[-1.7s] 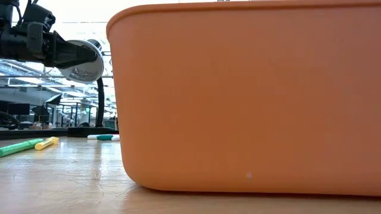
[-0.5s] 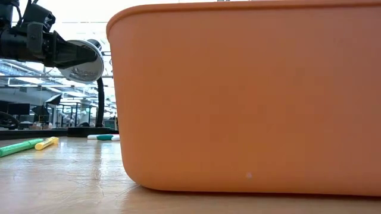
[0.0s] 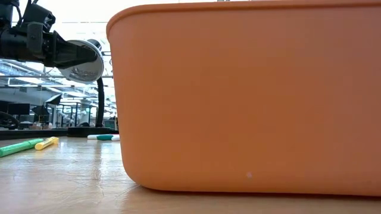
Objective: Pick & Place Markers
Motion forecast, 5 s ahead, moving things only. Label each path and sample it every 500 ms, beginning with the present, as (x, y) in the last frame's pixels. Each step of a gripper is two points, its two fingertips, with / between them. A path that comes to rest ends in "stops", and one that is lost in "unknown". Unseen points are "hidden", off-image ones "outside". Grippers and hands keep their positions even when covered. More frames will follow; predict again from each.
robot's right gripper: (287, 92)/(288, 92) (240, 13)/(239, 14) (207, 49)/(207, 49) (200, 89)/(200, 89) (200, 89)/(201, 89) (279, 74)/(280, 73) (355, 87)/(359, 86) (378, 123)/outside (378, 141)/outside (376, 141)/(380, 140) (378, 141)/(379, 141)

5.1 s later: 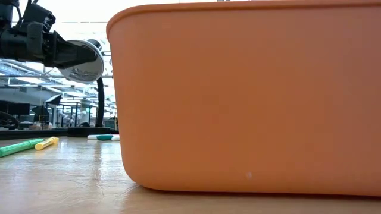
robot's right gripper: (378, 141)/(379, 141) (377, 141)/(379, 141) (377, 141)/(378, 141) (359, 144)/(360, 144) (328, 134)/(328, 134) (298, 91)/(299, 91) (256, 57)/(256, 58) (224, 48)/(224, 49) (189, 65)/(189, 66) (193, 84)/(194, 84) (195, 89)/(197, 90)

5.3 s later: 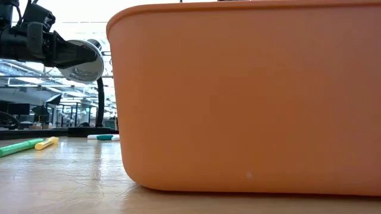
robot's right gripper: (197, 88)/(199, 90) (268, 79)/(272, 80) (350, 124)/(354, 125) (370, 127)/(374, 126) (368, 123)/(373, 122) outside (376, 137)/outside (371, 136)/(373, 135) (285, 101)/(285, 102) (252, 68)/(252, 70) (229, 35)/(230, 36)

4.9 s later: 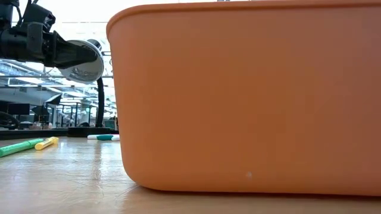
robot's right gripper: (234, 47)/(235, 48) (197, 12)/(197, 13) (181, 80)/(182, 80) (193, 83)/(194, 84) (193, 83)/(195, 84) (235, 87)/(237, 87) (299, 106)/(304, 105) (315, 127)/(322, 125) (314, 133)/(317, 132) (274, 110)/(274, 110) (237, 28)/(237, 29)

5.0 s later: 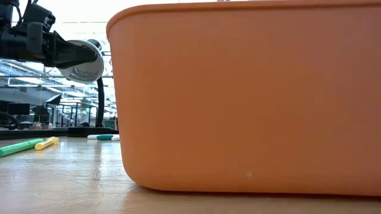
robot's right gripper: (237, 28)/(237, 29) (202, 41)/(202, 41) (195, 58)/(197, 60) (264, 47)/(263, 50) (308, 98)/(304, 97) (301, 108)/(295, 108) (291, 109)/(290, 109) (279, 125)/(279, 125) (298, 134)/(298, 134) outside outside

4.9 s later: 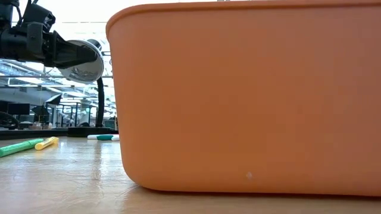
robot's right gripper: outside outside (378, 158)/(376, 157) (310, 77)/(309, 77) outside (193, 41)/(193, 42) (198, 95)/(198, 95) (219, 80)/(219, 80) (217, 68)/(217, 69) (221, 45)/(221, 50) (272, 40)/(270, 45)

